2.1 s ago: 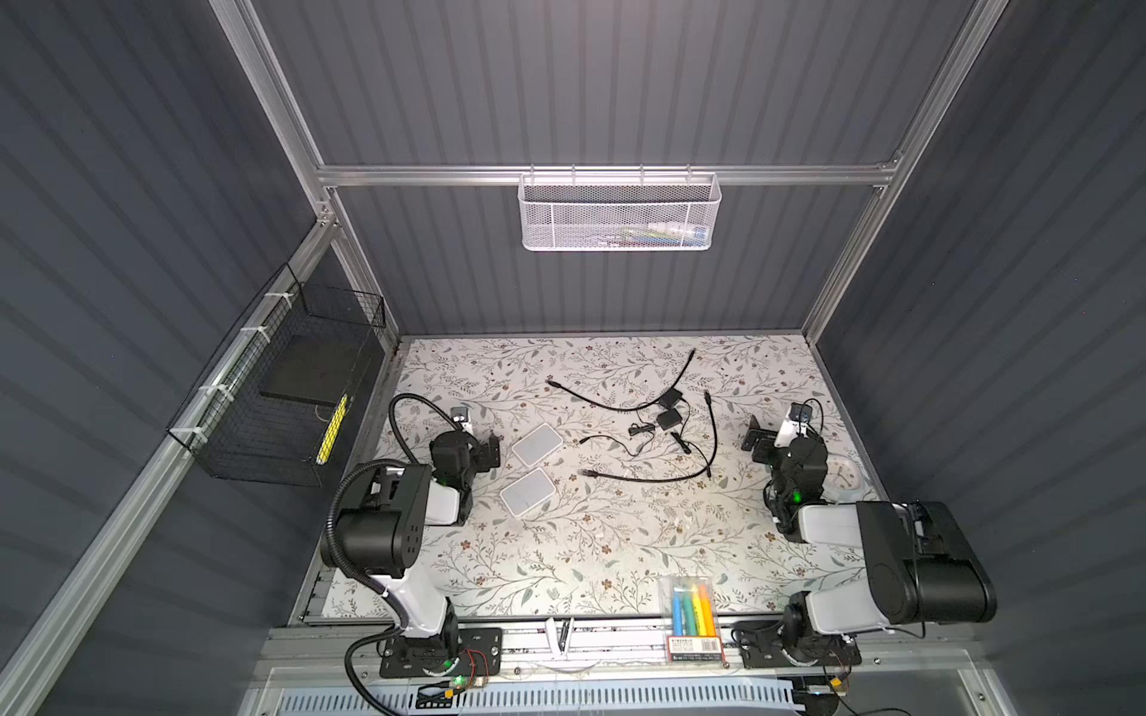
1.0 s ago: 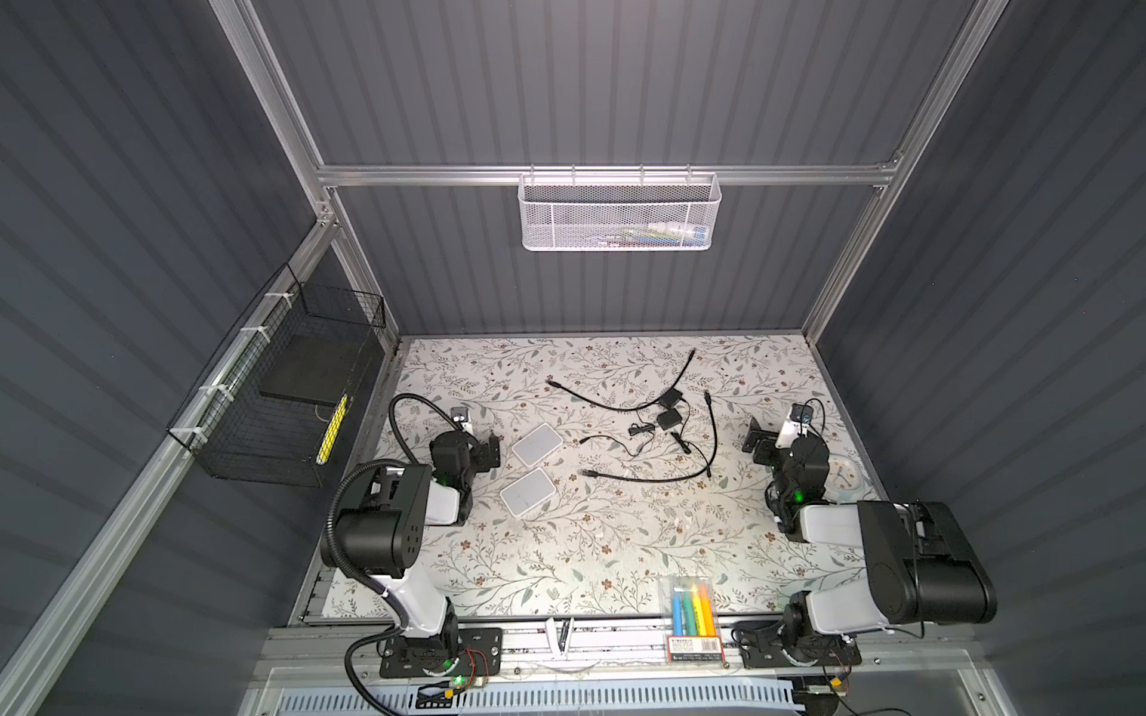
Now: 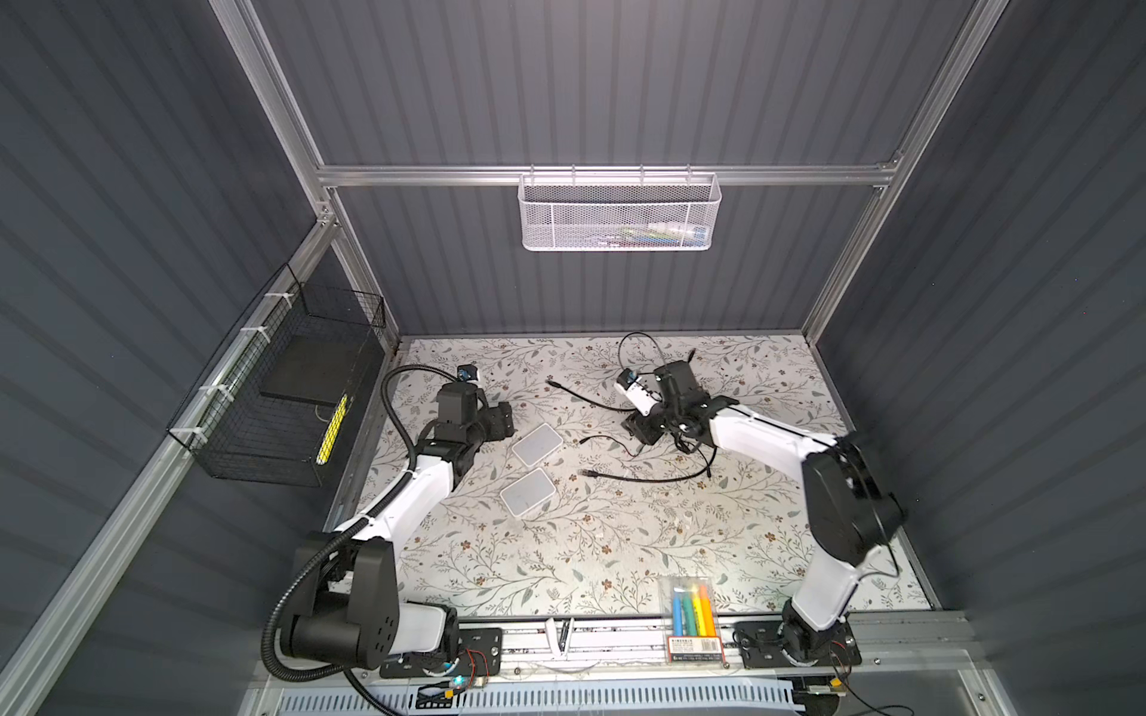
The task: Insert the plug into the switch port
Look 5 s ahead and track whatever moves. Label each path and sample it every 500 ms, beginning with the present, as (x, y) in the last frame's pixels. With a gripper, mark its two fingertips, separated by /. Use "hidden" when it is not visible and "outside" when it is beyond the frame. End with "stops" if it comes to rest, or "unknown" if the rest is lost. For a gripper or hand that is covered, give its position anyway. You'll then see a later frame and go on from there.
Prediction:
robot's left gripper: (474, 410)/(508, 405) (480, 436)/(514, 432) (483, 439)/(516, 435) (486, 440)/(519, 436) (496, 438)/(527, 434) (498, 436)/(529, 432) (499, 436)/(529, 432) (513, 437)/(542, 434) (565, 430)/(583, 430) (589, 433)/(598, 433) (593, 432)/(595, 432)
robot's right gripper: (625, 425)/(638, 410) (592, 439)/(598, 426) (588, 442)/(590, 435) (598, 448)/(598, 448) (614, 440)/(619, 432) (621, 453)/(628, 443) (622, 453)/(622, 452) (632, 433)/(632, 433) stops

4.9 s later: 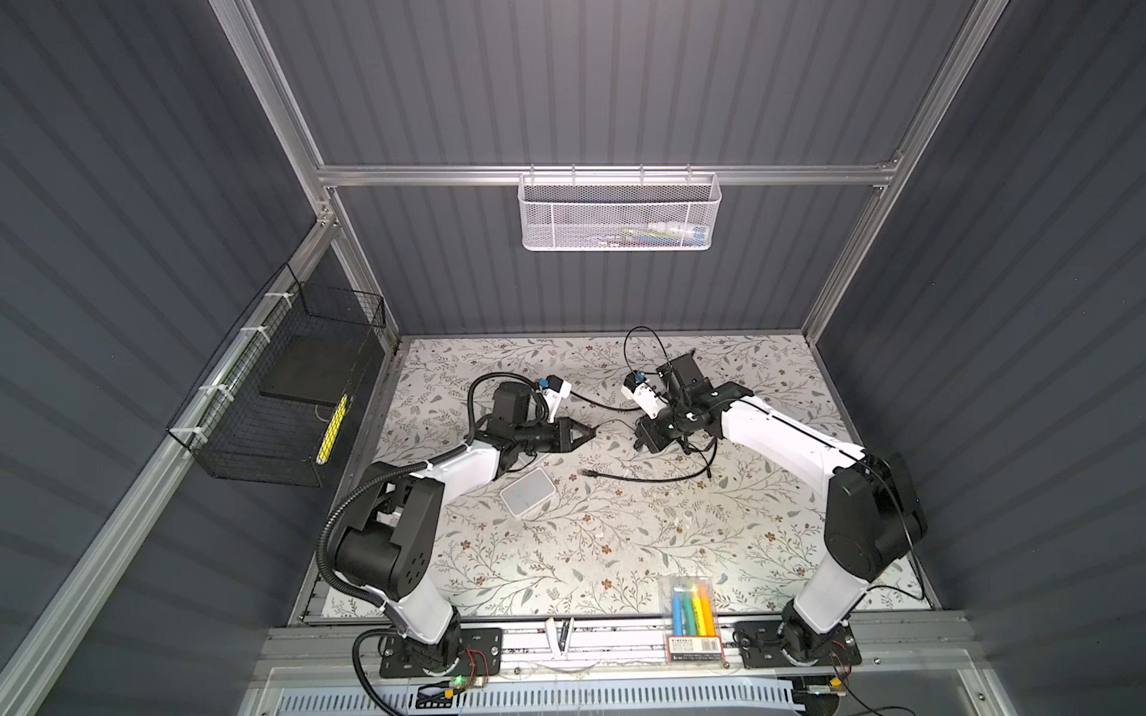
robot's left gripper: (592, 432)/(596, 432) (593, 432)/(594, 432) (597, 435)/(598, 436) (594, 453)/(595, 454) (595, 458)/(596, 458) (595, 456)/(596, 457) (588, 440)/(593, 445) (588, 440)/(592, 444) (592, 443)/(592, 443) stops
robot's right gripper: (638, 435)/(638, 435) (638, 435)/(638, 435) (638, 434)/(646, 423) (612, 446)/(614, 434) (601, 457)/(602, 447) stops

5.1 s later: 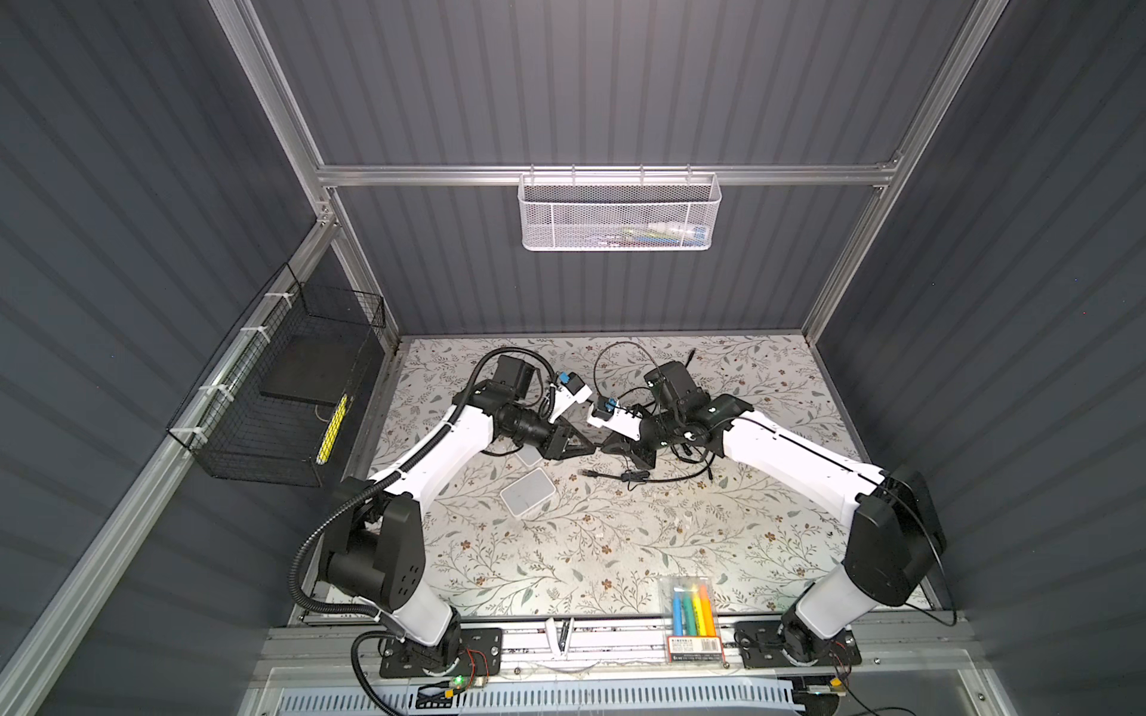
small white network switch: (537, 444) (537, 444) (537, 444) (537, 444) (548, 442) (559, 440) stops
robot's left gripper: (591, 446)/(595, 450) (528, 428)/(561, 447) (511, 423)/(540, 451) (530, 425)/(549, 452) (537, 433)/(549, 455) (562, 415)/(571, 449) (525, 392)/(550, 411) (523, 436)/(537, 435) (537, 439)/(550, 437) (543, 435)/(556, 433) (551, 414)/(563, 413)
robot's right gripper: (603, 450)/(603, 449) (623, 441)/(624, 440) (625, 436)/(626, 435) (621, 435)/(621, 435) (628, 436)/(629, 436) (647, 433)/(647, 432) (637, 429)/(637, 428) (606, 427)/(606, 426) (593, 433)/(593, 432) (590, 441)/(591, 440) (584, 449)/(584, 449)

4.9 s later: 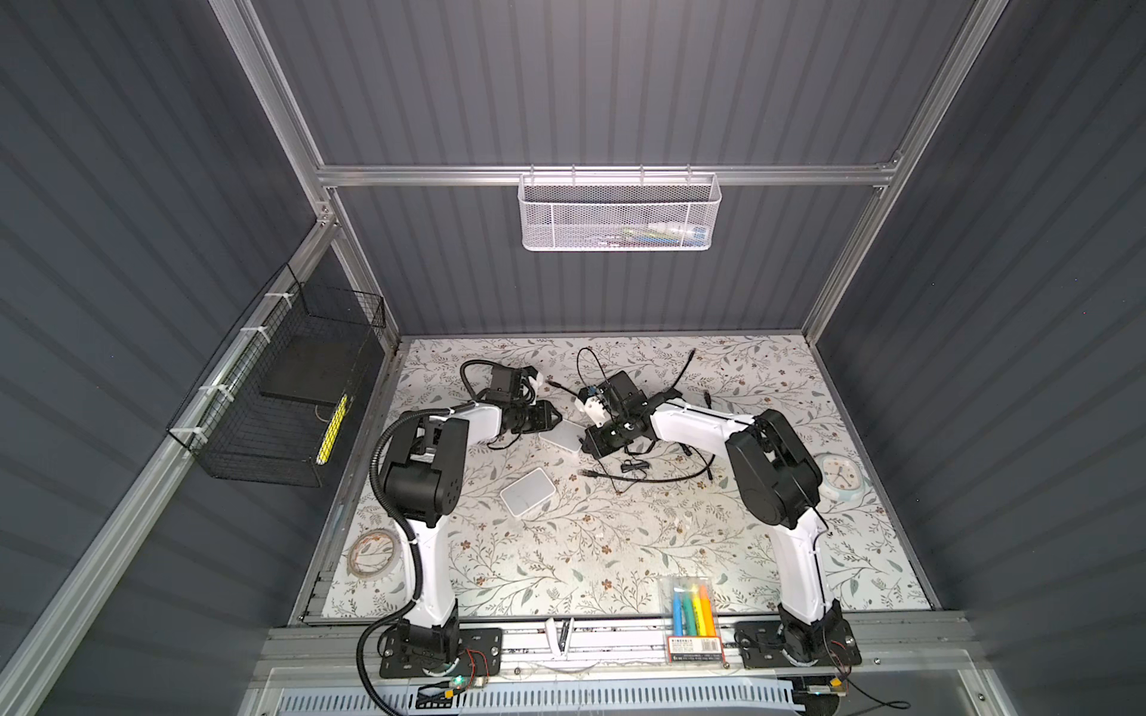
robot's right gripper: (584, 450)/(585, 449) (607, 459)/(607, 458) (601, 454)/(601, 453) (596, 451)/(596, 450) (595, 451)/(595, 450) (596, 449)/(596, 449) (598, 447)/(599, 447) (603, 445)/(603, 445) stops

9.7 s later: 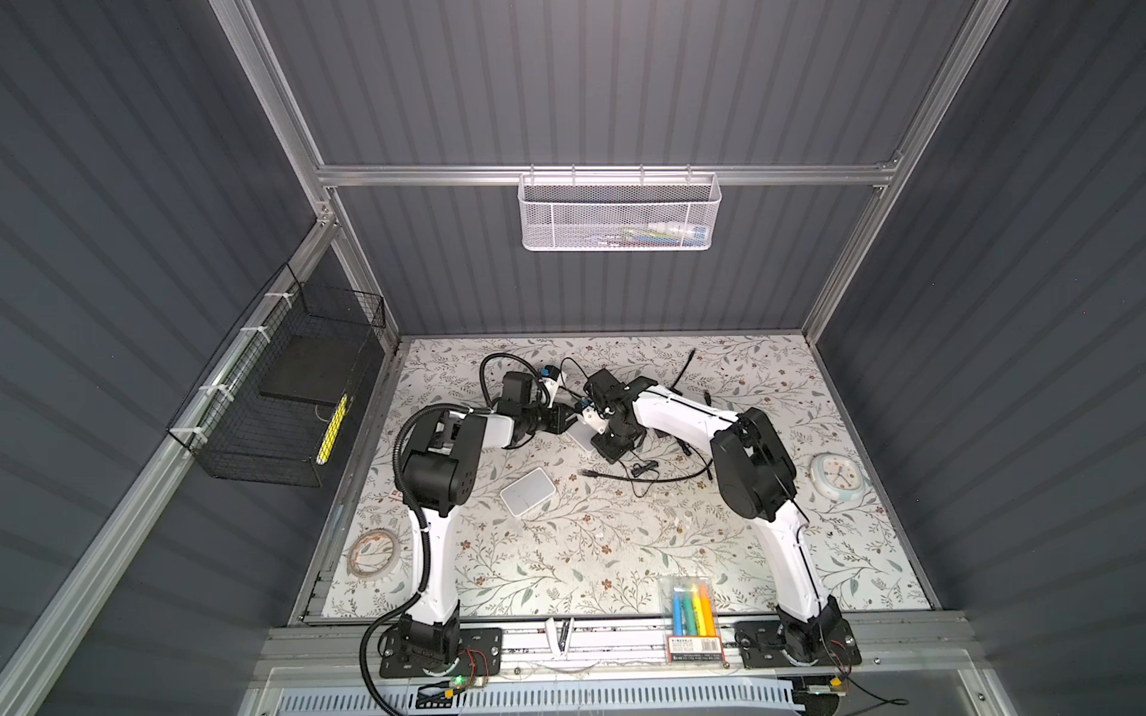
robot's left gripper: (579, 415)/(585, 416) (580, 415)/(585, 416) (575, 415)/(582, 416) (563, 423)/(574, 422) (558, 424)/(569, 422) (557, 425)/(568, 423) (545, 435)/(559, 432) (511, 428)/(528, 424) (491, 420)/(509, 415) stops
robot's right gripper: (607, 454)/(607, 454) (607, 454)/(607, 453) (607, 453)/(607, 452) (612, 441)/(620, 435) (601, 427)/(611, 427) (595, 435)/(603, 437) (574, 411)/(584, 412) (615, 418)/(628, 411) (605, 489)/(615, 475) (602, 478)/(608, 469) (599, 465)/(599, 464)

